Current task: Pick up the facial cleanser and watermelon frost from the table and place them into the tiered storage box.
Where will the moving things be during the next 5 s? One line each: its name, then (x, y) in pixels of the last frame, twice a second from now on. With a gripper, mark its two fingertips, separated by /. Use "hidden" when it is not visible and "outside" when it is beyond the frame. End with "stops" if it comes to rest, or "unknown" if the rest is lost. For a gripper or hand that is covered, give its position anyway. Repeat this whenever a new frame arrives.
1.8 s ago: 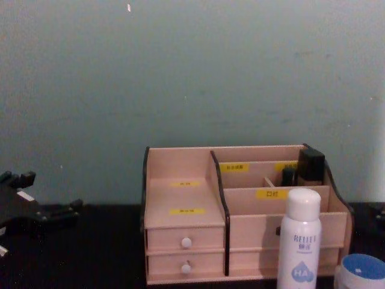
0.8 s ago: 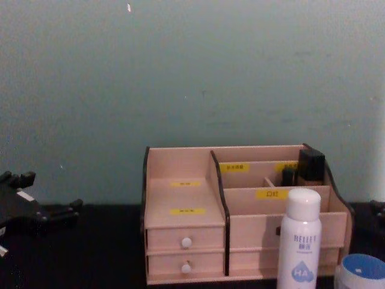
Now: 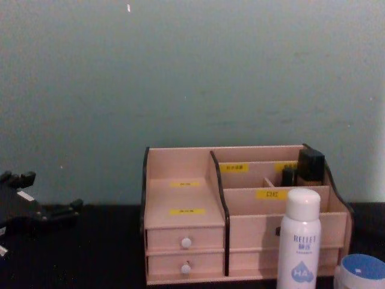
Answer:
robot's right gripper: outside (363, 218)/outside (329, 241)/(369, 210) (306, 258)/(344, 227) (292, 261)/(329, 231) (286, 256)/(323, 228) (279, 253)/(317, 227) (276, 255)/(313, 230) (276, 256)/(313, 231) (277, 254)/(311, 232) (283, 249)/(305, 235)

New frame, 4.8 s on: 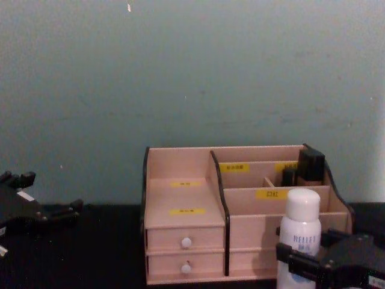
white spray bottle: (300, 251) (299, 251) (300, 233) (302, 193) (300, 143) (282, 125) (263, 128) (258, 131) (256, 136) (253, 147) (253, 156)
robot's right gripper: (281, 250)/(306, 234) (283, 249)/(305, 235) (283, 239)/(305, 225) (286, 188)/(309, 177) (283, 139)/(307, 131) (266, 121)/(289, 115) (249, 126)/(271, 119) (244, 128)/(266, 122) (243, 134)/(264, 128) (239, 145)/(260, 139) (239, 156)/(260, 149)

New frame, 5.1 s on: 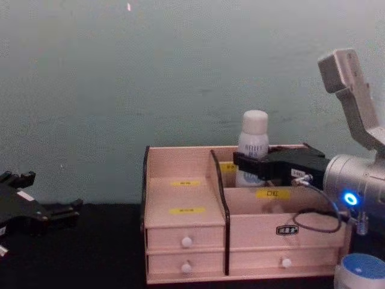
white spray bottle: (253, 158) (253, 164) (253, 164) (251, 168) stops
robot's right gripper: (239, 158)/(260, 151) (240, 163)/(261, 156) (240, 163)/(261, 156) (234, 165)/(267, 154) (233, 163)/(269, 152) (248, 146)/(285, 133) (300, 162)/(337, 145) (350, 222)/outside (360, 263)/outside (359, 273)/outside (354, 279)/outside

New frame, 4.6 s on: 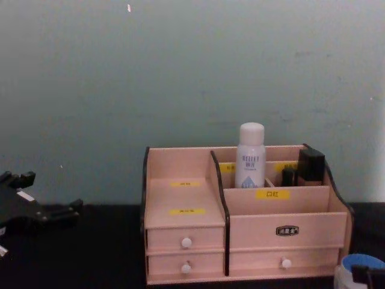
clear jar with blue lid: (360, 286) (360, 286) (360, 286) (360, 286) (360, 286) (361, 286) (362, 285) (357, 277) (326, 247) (275, 210) (235, 188)
robot's right gripper: (358, 273)/outside (353, 280)/outside (350, 283)/outside (350, 282)/outside (350, 282)/outside (353, 280)/(383, 266) (354, 279)/(382, 266) (351, 279)/(378, 264) (320, 237)/(343, 221) (256, 197)/(280, 181) (222, 179)/(245, 165)

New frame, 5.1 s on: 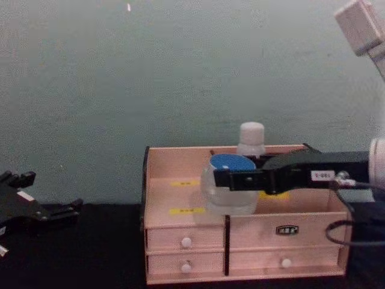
clear jar with blue lid: (230, 185) (207, 177) (196, 180) (186, 183) (183, 187) (184, 189) stops
robot's right gripper: (218, 177)/(242, 164) (195, 168)/(220, 157) (186, 172)/(210, 162) (173, 175)/(198, 166) (171, 180)/(196, 170) (173, 181)/(198, 172) (173, 181)/(198, 172) (172, 181)/(200, 172) (169, 183)/(203, 171) (182, 157)/(217, 144) (269, 176)/(303, 161)

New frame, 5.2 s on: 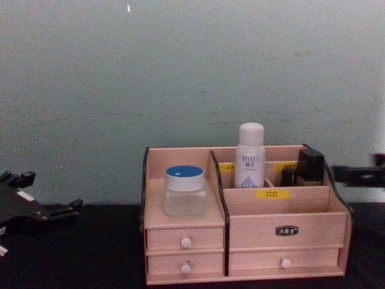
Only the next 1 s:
robot's right gripper: (341, 173)/(382, 159) outside outside

